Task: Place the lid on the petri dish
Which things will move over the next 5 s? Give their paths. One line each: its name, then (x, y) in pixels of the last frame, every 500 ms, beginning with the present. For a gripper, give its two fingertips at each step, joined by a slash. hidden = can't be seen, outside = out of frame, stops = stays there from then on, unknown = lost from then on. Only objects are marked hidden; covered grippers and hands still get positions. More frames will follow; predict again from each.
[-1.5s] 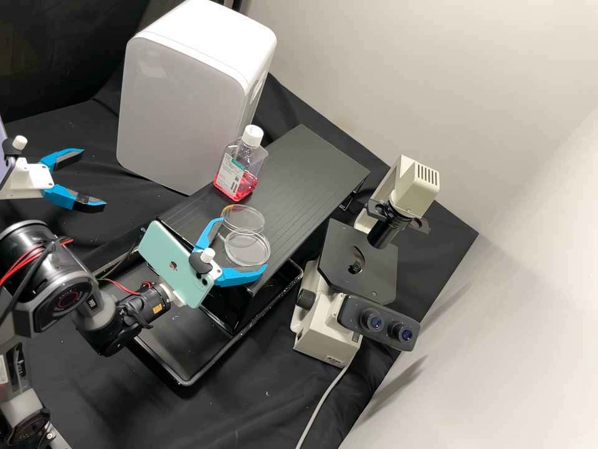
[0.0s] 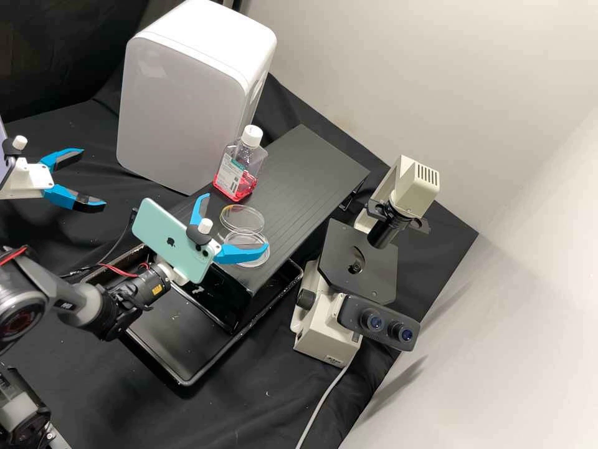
clear petri dish lid: (243, 219) (243, 219) (243, 219) (243, 219) (243, 219) (243, 219) (243, 219) (245, 220) (245, 222) (243, 230) (245, 241)
right gripper: (209, 194)/(268, 245) (211, 195)/(270, 244) (213, 196)/(271, 244) (214, 195)/(272, 241) (215, 193)/(273, 236) (216, 196)/(271, 235) (223, 199)/(269, 231) (227, 200)/(267, 229) (230, 202)/(265, 229) (228, 210)/(263, 238) (230, 221)/(264, 251)

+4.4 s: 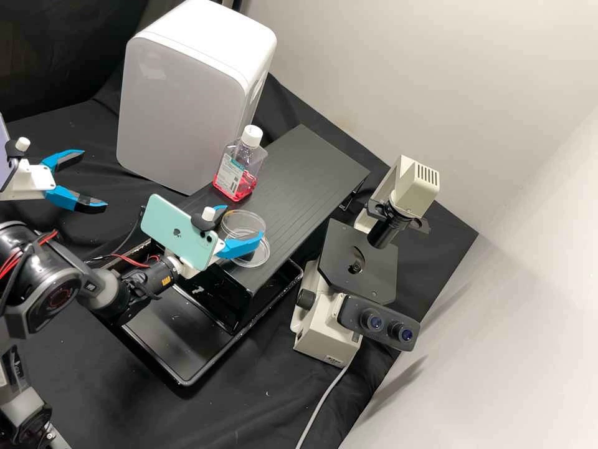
clear petri dish lid: (243, 226) (245, 240) (246, 244) (242, 243) (242, 243) (247, 248) stops
clear petri dish base: (248, 249) (248, 249) (248, 249) (248, 249) (248, 249) (250, 252) (252, 255) stops
right gripper: (228, 206)/(263, 234) (230, 219)/(263, 249) (232, 224)/(265, 253) (227, 222)/(261, 253) (227, 223)/(261, 254) (233, 228)/(267, 261) (236, 231)/(272, 269) (231, 229)/(274, 274) (227, 226)/(276, 280) (226, 227)/(277, 284) (228, 233)/(278, 292)

